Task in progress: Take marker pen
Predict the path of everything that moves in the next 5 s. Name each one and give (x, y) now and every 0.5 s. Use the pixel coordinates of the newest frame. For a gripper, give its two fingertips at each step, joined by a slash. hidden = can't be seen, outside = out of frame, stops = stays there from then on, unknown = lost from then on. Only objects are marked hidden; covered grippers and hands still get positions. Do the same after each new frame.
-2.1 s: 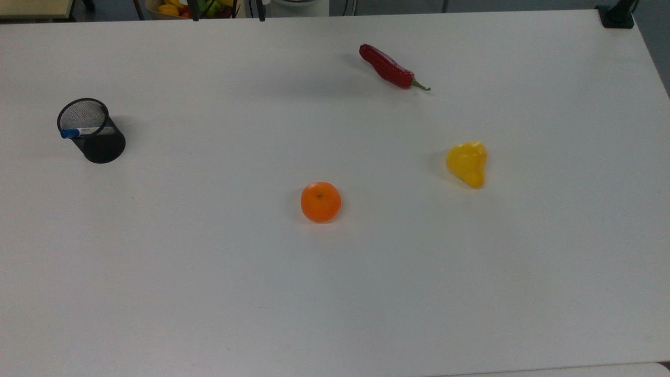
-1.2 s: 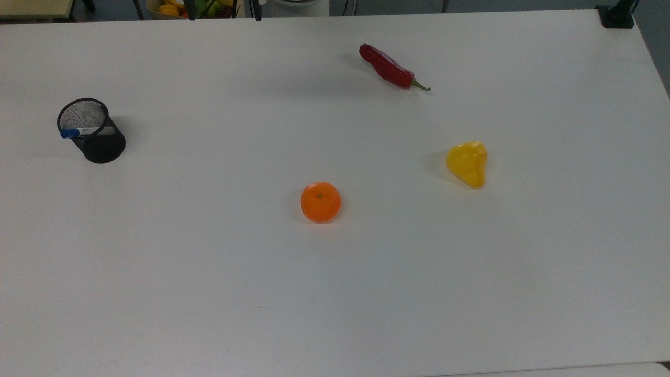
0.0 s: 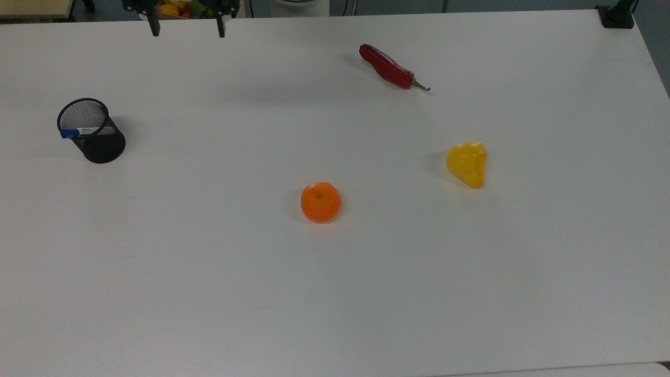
white marker with blue cap: (88, 131) (88, 131) (88, 131) (88, 131) (88, 131) (88, 131) (87, 131) (65, 115) (38, 84) (90, 74) (205, 77)
gripper: (158, 36)/(218, 37) (75, 45)/(136, 56) (29, 82)/(79, 99) (47, 111)/(79, 123) (52, 125)/(82, 136) (57, 139)/(85, 150) (63, 143)/(72, 146) (38, 127)/(47, 131) (3, 84)/(13, 88) (68, 76)/(78, 79) (192, 86)/(202, 87)

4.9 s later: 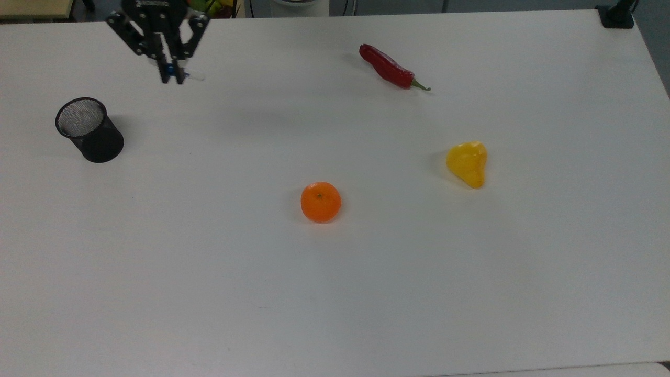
white marker with blue cap: (185, 74) (304, 93) (349, 117) (364, 143) (365, 159) (365, 167) (374, 168) (363, 168) (373, 168) stops
gripper: (170, 84)/(181, 84) (299, 107)/(309, 107) (347, 138)/(356, 137) (365, 170)/(373, 169) (364, 190)/(373, 190) (353, 197)/(376, 195) (335, 192)/(382, 188) (309, 138)/(360, 136) (275, 60)/(331, 61) outside (228, 10)/(287, 8)

